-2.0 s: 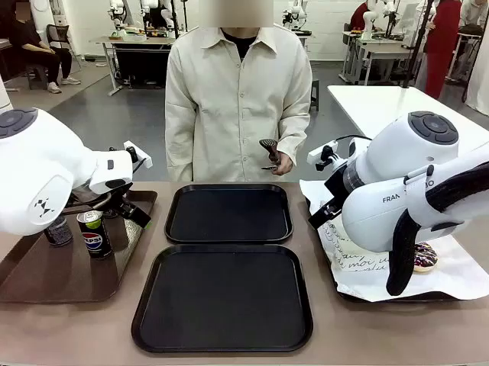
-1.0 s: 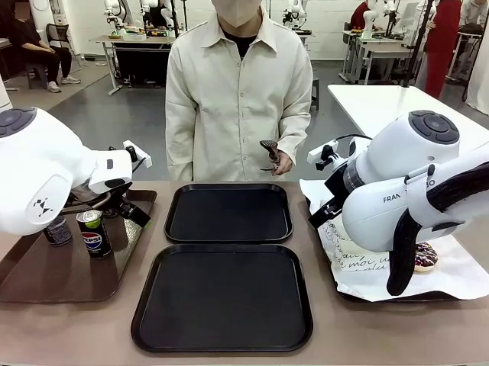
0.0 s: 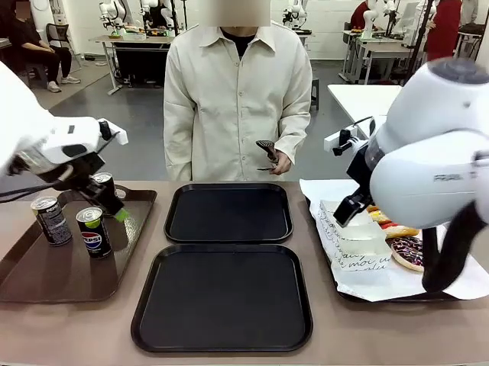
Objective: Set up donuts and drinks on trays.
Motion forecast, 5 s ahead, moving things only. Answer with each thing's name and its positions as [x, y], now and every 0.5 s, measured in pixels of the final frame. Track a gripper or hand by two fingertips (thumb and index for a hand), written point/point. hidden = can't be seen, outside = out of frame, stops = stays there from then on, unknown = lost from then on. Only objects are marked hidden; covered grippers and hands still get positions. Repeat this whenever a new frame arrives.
chocolate glazed donut: hidden [384, 204] [384, 204] [384, 204] [384, 204] [384, 204] [384, 204] [384, 204] [384, 204] [384, 205] [384, 179]
metal tongs: [270, 156] [270, 156] [270, 155] [270, 154] [270, 153] [269, 153] [267, 154] [296, 154] [369, 153] [409, 164] [403, 157]
hand on the right: [270, 156]/[270, 171] [270, 157]/[271, 171] [270, 157]/[271, 171] [270, 156]/[270, 170] [270, 156]/[270, 169] [270, 156]/[269, 169] [270, 156]/[268, 169] [298, 154]/[299, 166] [370, 147]/[378, 159] [405, 159]/[414, 172] [402, 156]/[410, 165]
robot's left gripper: [123, 218]/[99, 202] [100, 224]/[78, 205] [95, 213]/[73, 206] [24, 171]/[22, 197] outside outside outside outside outside outside [4, 152]/outside
robot's right gripper: [368, 205]/[340, 224] [387, 200]/[358, 226] [396, 196]/[365, 210] [454, 193]/[441, 172] outside outside outside stops

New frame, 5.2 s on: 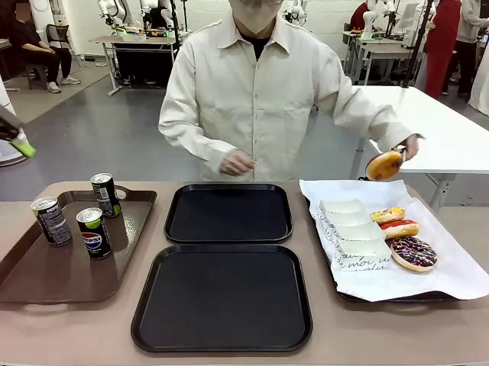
Pepsi can: [94, 233] [94, 233] [94, 233] [94, 233] [94, 233] [94, 233] [94, 233] [96, 234] [93, 232] [56, 202] [47, 196]
chocolate glazed donut: [384, 165] [364, 146] [331, 131] [280, 144] [225, 163] [242, 187] [259, 210] [262, 215] stops
white paper box with lettering: [343, 213] [343, 213] [285, 183] [251, 175] [226, 175] [243, 197] [260, 218] [264, 223] stops
metal tongs: [399, 153] [363, 152] [336, 146] [302, 148] [265, 153] [281, 146] [296, 138] [286, 138] [279, 138] [309, 149] [383, 169]
hand on the left: [253, 162]/[253, 168] [315, 196]/[312, 204] [268, 174]/[267, 186] [233, 163]/[235, 176] [209, 159]/[212, 172] [218, 165]/[219, 176] [227, 171]/[225, 180] outside outside outside outside
hand on the right: [400, 152]/[407, 159] [358, 155]/[363, 163] [334, 150]/[340, 159] [303, 149]/[307, 158] [270, 149]/[270, 159] [282, 146]/[281, 157] [293, 143]/[292, 155] [281, 145]/[279, 156] [275, 145]/[273, 156] [312, 150]/[322, 163] [382, 158]/[401, 170]
robot's left gripper: [27, 155]/outside [87, 198]/[43, 201] [94, 210]/[53, 208] [96, 213]/[54, 211] [110, 214]/[72, 211] [111, 221]/[73, 219] [110, 230]/[73, 229] [107, 228]/[85, 228] [103, 229]/[86, 229] [70, 192]/[42, 187] [62, 192]/[34, 188]

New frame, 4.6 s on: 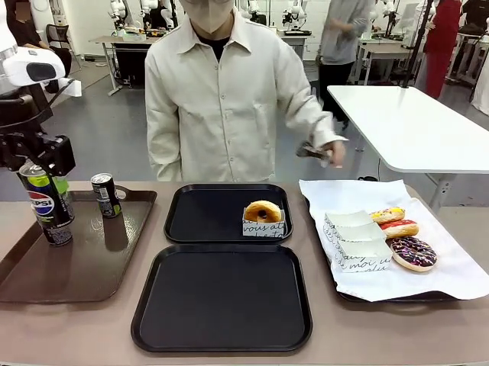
Pepsi can: [47, 195] [47, 197] [77, 185] [181, 178] [148, 201] [129, 215] [143, 208] [161, 201] [157, 209] [154, 217] [164, 218]
yellow glazed donut: [387, 217] [387, 217] [386, 217] [377, 189] [362, 158] [327, 135] [262, 134] [229, 150] [242, 168] [256, 186] [261, 193]
white paper box with lettering: [349, 226] [349, 226] [349, 226] [349, 226] [331, 199] [277, 177] [215, 163] [227, 164] [242, 179] [257, 193] [263, 199]
metal tongs: [316, 152] [400, 174] [410, 191] [393, 172] [378, 151] [346, 137] [293, 135] [268, 135] [285, 130] [301, 124] [304, 126]
hand on the left: outside outside [213, 158]/[207, 168] [291, 165]/[289, 175] [298, 166]/[295, 176] [263, 161]/[258, 172] [204, 149]/[202, 162] [208, 146]/[208, 158] [213, 149]/[212, 159] [218, 153]/[216, 161] outside
hand on the right: [322, 151]/[334, 165] [397, 160]/[418, 171] [409, 173]/[424, 185] [391, 162]/[407, 170] [378, 148]/[385, 157] [351, 138]/[352, 148] [300, 136]/[300, 146] [272, 136]/[274, 144] [287, 133]/[287, 142] [303, 131]/[301, 141] [306, 133]/[305, 144]
robot's left gripper: [63, 190]/[35, 185] [62, 192]/[34, 188] [95, 180]/[68, 174] [194, 176]/[174, 170] [183, 193]/[165, 184] [137, 218]/[120, 204] [144, 215]/[127, 202] [187, 193]/[169, 184] [194, 198]/[176, 191] [155, 224]/[137, 213] [191, 203]/[172, 194]

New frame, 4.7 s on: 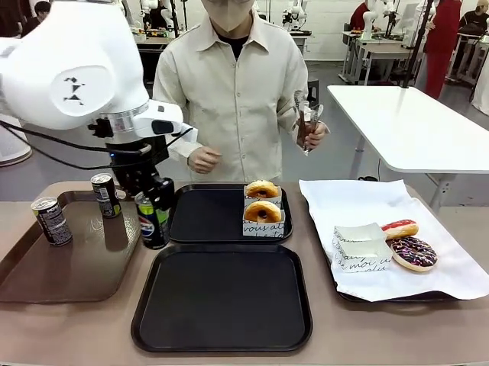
Pepsi can: [153, 220] [171, 216] [189, 212] [201, 208] [203, 206] stops
red glazed donut: [399, 230] [399, 230] [399, 230] [399, 230] [399, 230] [398, 230] [393, 217] [372, 170] [348, 150] [345, 140] [348, 133]
white paper box with lettering: [359, 239] [359, 239] [359, 239] [359, 239] [359, 239] [359, 239] [359, 239] [357, 239] [357, 239] [357, 239] [349, 232]
metal tongs: [307, 122] [302, 129] [297, 136] [326, 150] [400, 172] [431, 186] [422, 186] [380, 166] [338, 161] [338, 154] [338, 151]
hand on the left: [220, 155]/[217, 162] outside outside outside outside outside outside outside outside [265, 153]/[266, 163] [330, 197]/[331, 211]
hand on the right: [309, 130]/[306, 140] [305, 135]/[305, 146] [301, 140]/[303, 152] [330, 147]/[337, 160] [399, 160]/[416, 173] [427, 175]/[444, 192] [419, 175]/[432, 189] [378, 160]/[386, 170] [328, 163]/[333, 172] [326, 157]/[330, 167] [325, 154]/[330, 163]
robot's left gripper: [164, 219]/[146, 208] [204, 196]/[185, 190] [213, 205]/[194, 200] [213, 207]/[194, 202] [214, 204]/[196, 200] [220, 203]/[193, 197] [219, 189]/[188, 183] [205, 194]/[173, 187] [159, 200]/[125, 192] [82, 184]/[42, 181] [61, 175]/[17, 173]

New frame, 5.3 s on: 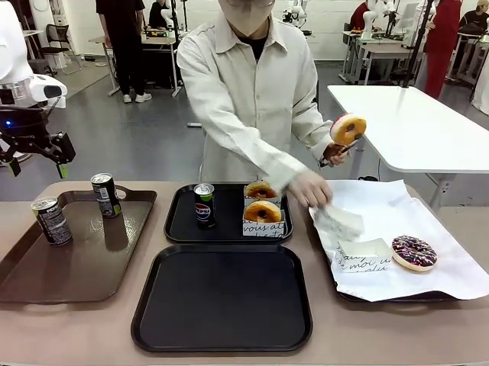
Pepsi can: [52, 221] [52, 221] [52, 221] [52, 221] [52, 221] [52, 221] [48, 218] [31, 201] [13, 183] [12, 179] [24, 179]
red glazed donut: [348, 130] [299, 106] [259, 120] [226, 132] [225, 161] [250, 270] [265, 308] stops
white paper box with lettering: [338, 221] [231, 146] [228, 144] [225, 145] [227, 179] [254, 285] [266, 315] stops
metal tongs: [339, 149] [308, 130] [286, 127] [274, 124] [295, 127] [299, 132] [297, 134] [293, 133] [288, 132] [290, 137] [348, 168]
hand on the left: [330, 197]/[324, 207] [216, 131]/[214, 146] [212, 129]/[214, 142] [208, 130]/[213, 143] [209, 165]/[212, 182] [230, 257]/[235, 284] [238, 280]/[240, 304] [209, 202]/[209, 216] [189, 154]/[186, 161] [189, 154]/[185, 162] [193, 154]/[190, 162]
hand on the right: [326, 153]/[332, 162] [307, 137]/[307, 147] [290, 128]/[290, 137] [278, 124]/[278, 133] [286, 136]/[286, 145] [288, 137]/[289, 148] [286, 140]/[288, 150] [285, 141]/[286, 151] [282, 140]/[281, 150] [284, 146]/[285, 155] [333, 161]/[344, 173]
robot's left gripper: [62, 176]/[19, 174] [63, 177]/[20, 176] [65, 182]/[25, 185] [68, 198]/[30, 201] [67, 207]/[29, 209] [65, 215]/[29, 217] [62, 218]/[37, 220] [58, 215]/[34, 217] [22, 176]/outside [21, 171]/outside [31, 174]/[2, 176]

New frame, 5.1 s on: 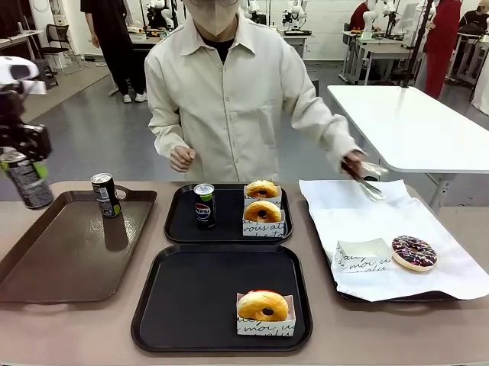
Pepsi can: [27, 179] [79, 195] [131, 211] [162, 221] [171, 229] [192, 230] [197, 241] [199, 245] [203, 244] stops
chocolate donut with sprinkles: [414, 254] [410, 242] [405, 230] [380, 190] [356, 157] [354, 153] [316, 132] [258, 112] [235, 125] [231, 129] [238, 128]
white paper box with lettering: [364, 255] [364, 255] [364, 255] [364, 255] [364, 255] [354, 227] [257, 173] [224, 145] [226, 142] [233, 141] [242, 140]
metal tongs: [362, 175] [376, 187] [389, 198] [374, 181] [348, 154] [345, 151] [318, 136] [277, 117] [268, 119] [275, 122] [293, 125]
hand on the left: [194, 154]/[191, 162] [212, 148]/[209, 156] [229, 142]/[227, 150] [270, 147]/[274, 156] [348, 239]/[359, 255] [337, 216]/[339, 224] outside outside [209, 130]/[217, 138] [213, 130]/[221, 139] [220, 129]/[229, 140]
hand on the right: [345, 164]/[358, 177] [358, 175]/[371, 185] [370, 186]/[383, 192] [355, 175]/[369, 176] [332, 152]/[343, 155] [331, 150]/[341, 153] [309, 141]/[312, 147] [288, 123]/[287, 133] [275, 119]/[277, 129] [274, 124]/[276, 134] [282, 134]/[279, 143]
robot's left gripper: [45, 176]/[18, 176] [128, 194]/[108, 185] [171, 222]/[155, 209] [173, 225]/[157, 212] [180, 231]/[163, 219] [203, 232]/[184, 224] [210, 242]/[192, 234] [211, 246]/[192, 238] [214, 245]/[196, 238] [214, 246]/[197, 238] [214, 248]/[192, 236]

